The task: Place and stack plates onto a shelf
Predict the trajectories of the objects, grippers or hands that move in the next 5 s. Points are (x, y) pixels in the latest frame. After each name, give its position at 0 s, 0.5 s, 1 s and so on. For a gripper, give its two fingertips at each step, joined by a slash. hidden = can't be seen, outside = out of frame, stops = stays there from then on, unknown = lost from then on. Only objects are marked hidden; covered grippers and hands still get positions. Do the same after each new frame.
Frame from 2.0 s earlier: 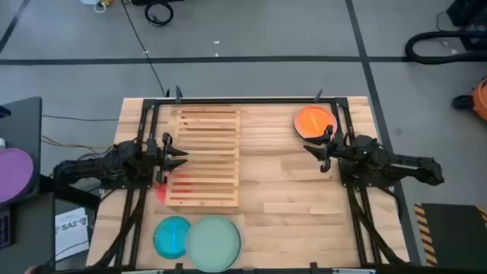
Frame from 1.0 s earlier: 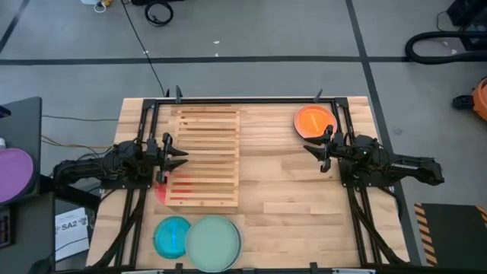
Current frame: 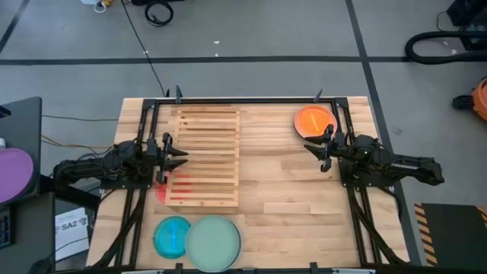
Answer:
robot's right gripper: (303, 145)/(304, 138) (312, 125)/(314, 120) (306, 110)/(311, 107) (302, 108)/(308, 105) (299, 115)/(305, 112) (297, 124)/(302, 121) (298, 127)/(303, 124) (302, 130)/(307, 127) (304, 129)/(306, 128) stops

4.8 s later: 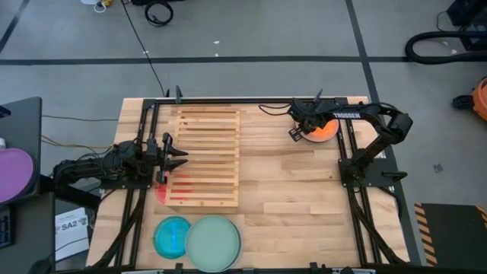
translucent orange plate: (317, 121) (314, 111) (304, 93) (271, 79) (246, 87) (223, 96) (211, 109) (210, 116) stops
robot's right gripper: (306, 129)/(306, 129) (302, 119)/(302, 119) (289, 102)/(289, 102) (263, 92)/(263, 92) (238, 101)/(238, 101) (232, 113)/(232, 113) (216, 128)/(216, 128) (218, 133)/(218, 132) stops

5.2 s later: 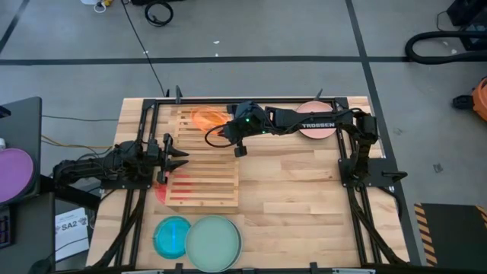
robot's left gripper: (189, 155)/(188, 161) (189, 155)/(188, 161) (189, 155)/(188, 161) (178, 146)/(178, 152) (167, 143)/(168, 149) (156, 153)/(157, 158) (152, 154)/(154, 160) (157, 168)/(158, 173) (160, 164)/(162, 169) (164, 169)/(167, 172) (164, 168)/(167, 172)
robot's right gripper: (218, 135)/(218, 134) (219, 137)/(218, 132) (219, 137)/(218, 131) (234, 127)/(234, 121) (258, 126)/(257, 120) (272, 131)/(272, 125) stops

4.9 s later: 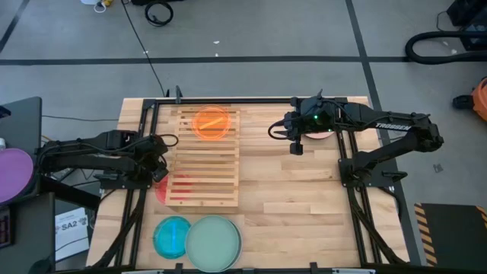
slatted wooden shelf: (205, 158) (205, 158) (205, 158) (205, 158) (207, 159) (210, 159) (211, 159) (212, 159) (215, 159) stops
robot's left gripper: (164, 168)/(167, 172) (164, 168)/(167, 173) (164, 164)/(167, 174) (168, 158)/(171, 171) (173, 159)/(176, 171) (169, 158)/(173, 171) (165, 160)/(171, 171) (170, 164)/(176, 174) (174, 162)/(181, 171) (175, 162)/(181, 173) (170, 159)/(177, 170)

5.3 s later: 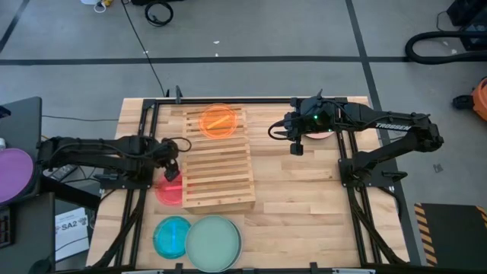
translucent pink plate: (174, 188) (174, 188) (174, 188) (174, 188) (180, 184) (183, 181) (179, 169) (171, 156) (164, 141) (166, 127) (175, 120)
robot's left gripper: (170, 159)/(177, 169) (171, 165)/(178, 175) (171, 165)/(179, 174) (173, 167)/(178, 172) (175, 169)/(176, 171) (175, 169)/(175, 169) (164, 158)/(164, 158) (156, 145)/(156, 145) (149, 131)/(149, 131) (147, 120)/(148, 120) (153, 113)/(153, 113)
robot's right gripper: (274, 133)/(274, 127) (274, 133)/(274, 127) (274, 133)/(274, 127) (274, 133)/(274, 127) (274, 133)/(274, 127) (274, 133)/(274, 127) (274, 133)/(274, 127) (274, 133)/(274, 127) (269, 143)/(268, 137) (264, 149)/(264, 143) (260, 159)/(259, 153)

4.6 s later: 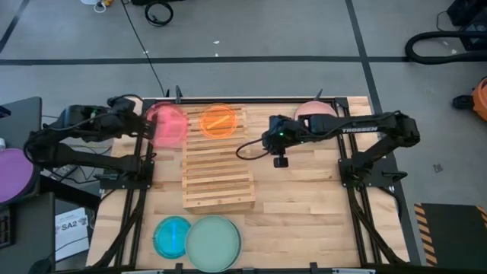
translucent pink plate: (167, 125) (177, 118) (187, 116) (198, 116) (209, 116) (213, 117) (214, 118) (215, 120) stops
robot's left gripper: (147, 119)/(147, 119) (157, 112)/(157, 112) (171, 114)/(172, 114) (186, 112)/(187, 112) (195, 108)/(196, 108) (197, 109)/(197, 109) (197, 108)/(198, 109) (197, 108)/(198, 109) (195, 107)/(200, 109) (195, 109)/(200, 112) (191, 119)/(194, 123)
robot's right gripper: (263, 150)/(263, 144) (259, 161)/(258, 156) (250, 167)/(249, 162) (250, 167)/(249, 162) (263, 154)/(262, 148) (270, 133)/(270, 128) (274, 121)/(275, 116) (276, 117)/(276, 112) (276, 117)/(276, 112) (276, 117)/(276, 112) (286, 121)/(287, 116)

